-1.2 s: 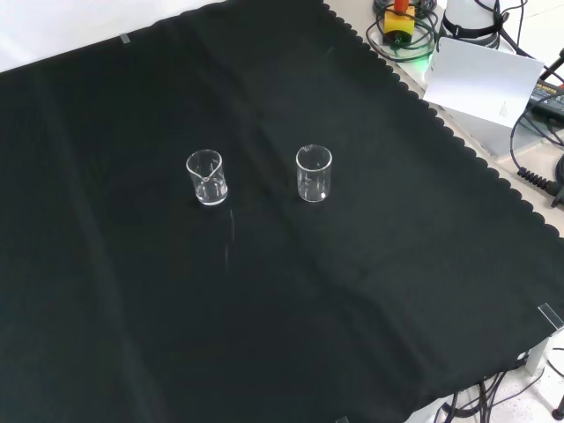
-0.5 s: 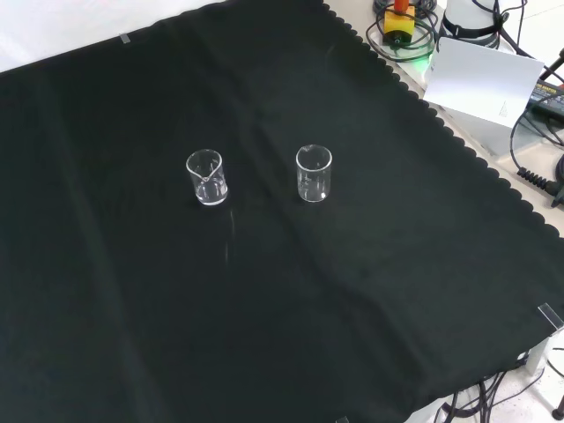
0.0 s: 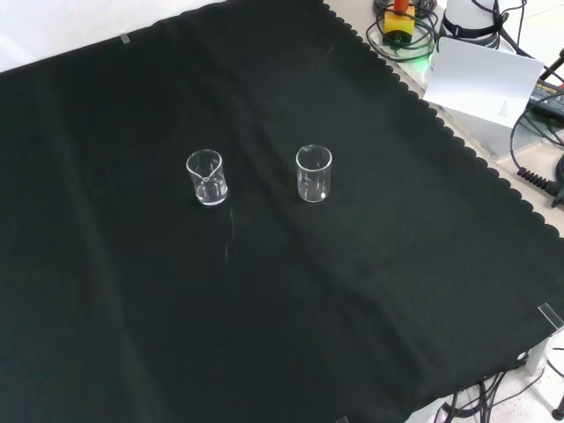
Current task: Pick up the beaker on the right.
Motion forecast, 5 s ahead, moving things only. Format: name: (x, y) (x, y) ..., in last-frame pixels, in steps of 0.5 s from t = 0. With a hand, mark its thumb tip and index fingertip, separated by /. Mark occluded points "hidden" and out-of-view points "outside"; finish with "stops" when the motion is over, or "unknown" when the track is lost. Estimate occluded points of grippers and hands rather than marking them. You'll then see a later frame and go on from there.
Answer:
white and black robot hand: outside outside outside outside (222, 108)/(163, 102) (220, 130)/(160, 130) (230, 140)/(167, 137) (235, 147)/(170, 147) (234, 154)/(169, 155) (233, 165)/(170, 167) (231, 164)/(169, 167)

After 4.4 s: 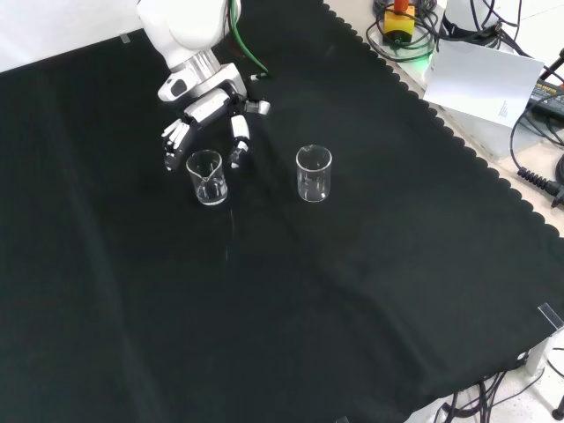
clear glass beaker: (207, 178) (207, 178) (207, 178) (208, 178) (210, 180) (210, 180) (211, 177) (215, 182) (219, 177) (213, 154) (210, 140)
white and black robot hand: (234, 166)/(170, 167) (231, 164)/(169, 167) (229, 163)/(168, 167) (229, 164)/(168, 169) (236, 177)/(175, 183) (233, 176)/(184, 180) (233, 179)/(187, 181) (238, 189)/(194, 191) (242, 185)/(197, 186) (239, 165)/(189, 163) (236, 153)/(185, 150)

